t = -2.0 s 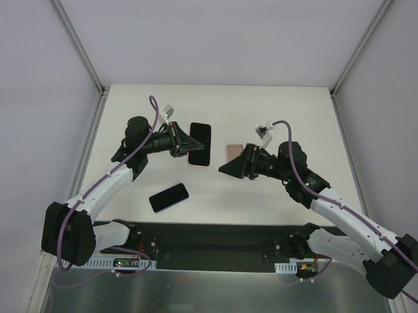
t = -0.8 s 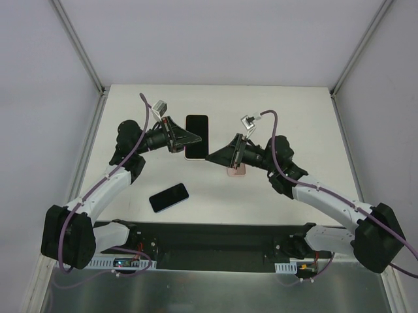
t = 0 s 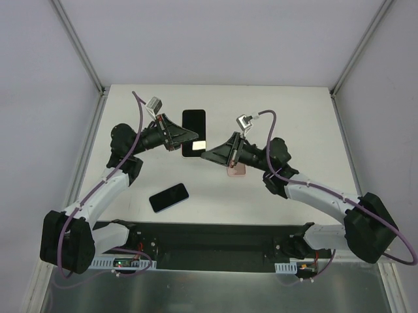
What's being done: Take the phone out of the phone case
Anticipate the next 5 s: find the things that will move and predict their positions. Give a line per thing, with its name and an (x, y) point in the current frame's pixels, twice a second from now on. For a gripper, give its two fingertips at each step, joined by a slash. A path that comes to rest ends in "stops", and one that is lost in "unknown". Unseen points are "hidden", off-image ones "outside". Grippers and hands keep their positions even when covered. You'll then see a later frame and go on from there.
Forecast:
purple phone with black screen: (194, 134) (199, 142) (196, 142) (193, 137) (192, 136) (191, 138) (189, 135) (188, 137) stops
pale translucent phone case: (194, 134) (199, 142) (196, 143) (193, 138) (192, 136) (191, 139) (189, 136) (188, 137) stops
robot's left gripper: (198, 135)/(198, 135) (202, 142)/(202, 141) (200, 141)/(199, 141) (196, 135)/(195, 134) (195, 136)/(195, 136) (194, 139)/(194, 138) (193, 137)/(193, 136) (193, 137)/(191, 134) (191, 134)/(190, 131) (189, 134)/(189, 134) (187, 132)/(187, 131)
robot's right gripper: (201, 154)/(201, 154) (204, 160)/(204, 160) (202, 162)/(203, 162) (200, 167)/(200, 167) (201, 159)/(209, 152) (195, 152)/(201, 152) (192, 147)/(193, 147) (193, 149)/(193, 149) (193, 151)/(194, 152) (193, 152)/(193, 153) (199, 157)/(201, 158)

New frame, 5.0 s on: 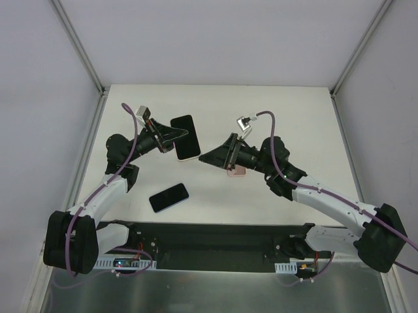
purple phone with black screen: (185, 138) (184, 137) (183, 135) (181, 135) (179, 140) (179, 144) (180, 146) stops
pale translucent phone case: (185, 138) (184, 137) (183, 135) (181, 136) (179, 140) (179, 144) stops
robot's left gripper: (187, 132)/(187, 131) (187, 131)/(186, 131) (185, 129)/(185, 129) (184, 129)/(183, 129) (179, 135)/(179, 134) (183, 139)/(183, 138) stops
robot's right gripper: (199, 157)/(201, 158) (196, 156)/(198, 157) (195, 153)/(195, 153) (193, 155)/(193, 154) (195, 159)/(195, 159) (189, 167)/(189, 161) (186, 172)/(186, 170) (187, 176)/(187, 174) (189, 176)/(189, 173) (187, 177)/(187, 175) (192, 183)/(191, 170)

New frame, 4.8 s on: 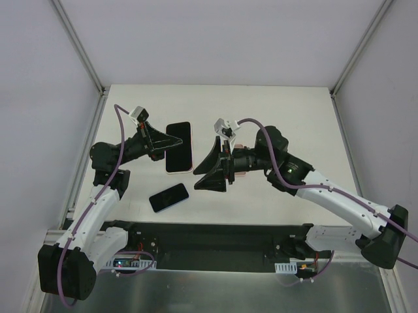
purple phone with black screen: (179, 147) (179, 147) (178, 146) (177, 146) (176, 145) (176, 147) (174, 145) (171, 134) (170, 129) stops
pale translucent phone case: (179, 147) (179, 147) (178, 147) (177, 146) (176, 146) (176, 147) (174, 145) (171, 135) (170, 130) stops
robot's left gripper: (182, 141)/(182, 141) (182, 141)/(182, 141) (181, 140)/(181, 139) (180, 140)/(180, 139) (179, 140)/(179, 140) (179, 141)/(179, 141) (178, 140)/(178, 140) (174, 130)/(174, 129) stops
robot's right gripper: (194, 185)/(194, 172) (186, 177)/(186, 168) (186, 171)/(186, 167) (185, 171)/(184, 168) (185, 172)/(184, 168) (186, 175)/(185, 169) (184, 172)/(184, 167) (181, 158)/(181, 157) (183, 148)/(183, 149) (185, 141)/(186, 142) (180, 136)/(180, 137)

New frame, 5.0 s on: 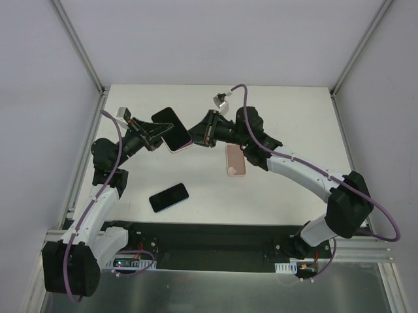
purple phone with black screen: (172, 130) (198, 139) (223, 149) (226, 160) (222, 166) (220, 170) (214, 172) (211, 172) (211, 173) (210, 173) (207, 176)
pale translucent phone case: (172, 130) (198, 140) (225, 149) (228, 160) (224, 166) (221, 170) (215, 172) (212, 172) (212, 173) (211, 173) (209, 176)
robot's left gripper: (175, 128)/(175, 127) (189, 146)/(188, 141) (193, 157)/(195, 148) (203, 177)/(216, 171) (212, 174)/(225, 170) (211, 176)/(224, 172) (201, 182)/(214, 177) (199, 182)/(212, 177) (201, 183)/(213, 179) (199, 183)/(211, 178) (195, 187)/(208, 182)
robot's right gripper: (180, 136)/(180, 137) (194, 145)/(194, 145) (226, 153)/(227, 153) (234, 167)/(235, 166) (228, 171)/(230, 171) (226, 175)/(227, 174) (217, 177)/(219, 176) (213, 176)/(215, 176) (214, 177)/(215, 177) (213, 178)/(214, 178) (212, 182)/(213, 182)

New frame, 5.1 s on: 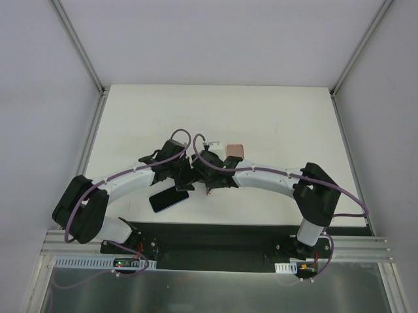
purple phone with black screen: (207, 176) (207, 178) (208, 178) (208, 178) (209, 178) (210, 177) (211, 177) (210, 177) (209, 177) (213, 179) (218, 181)
pale translucent phone case: (208, 176) (208, 178) (210, 178) (210, 178) (211, 178) (212, 177) (213, 177) (214, 177) (214, 177) (217, 179) (223, 181)
robot's left gripper: (195, 188)/(207, 183) (196, 189)/(208, 185) (198, 189)/(209, 184) (197, 187)/(208, 184) (195, 188)/(205, 185) (200, 187)/(209, 185) (201, 187)/(209, 185) (199, 186)/(205, 184) (197, 186)/(204, 184) (203, 187)/(209, 185) (213, 189)/(216, 188)
robot's right gripper: (211, 183)/(213, 183) (211, 185)/(212, 185) (212, 185)/(214, 185) (212, 185)/(213, 185) (212, 185)/(213, 185) (215, 185)/(216, 185) (216, 185)/(217, 185) (213, 184)/(214, 183) (212, 184)/(213, 184) (216, 186)/(217, 185) (221, 188)/(222, 187)

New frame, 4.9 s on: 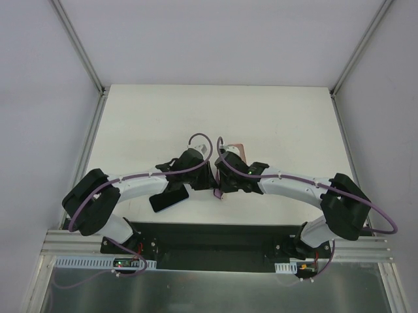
purple phone with black screen: (217, 181) (221, 181) (224, 180) (223, 180) (201, 176) (194, 175) (187, 177) (184, 170) (193, 156) (186, 136) (186, 132)
pale translucent phone case: (222, 181) (226, 181) (229, 179) (229, 178) (233, 177) (236, 177) (237, 176) (240, 174) (246, 174) (252, 172) (276, 156)
robot's left gripper: (211, 189)/(215, 188) (219, 188)/(219, 188) (220, 186)/(220, 186) (218, 182)/(218, 182) (195, 187)/(195, 187) (185, 182)/(185, 182) (181, 183)/(181, 183) (181, 173)/(181, 173) (192, 158)/(192, 158) (184, 138)/(184, 138) (178, 137)/(183, 137)
robot's right gripper: (220, 188)/(221, 187) (224, 187)/(225, 187) (227, 187)/(228, 187) (228, 184)/(229, 184) (238, 183)/(239, 183) (243, 184)/(244, 184) (244, 183)/(246, 183) (248, 181)/(249, 181) (253, 181)/(255, 181) (258, 180)/(259, 180) (279, 164)/(280, 164)

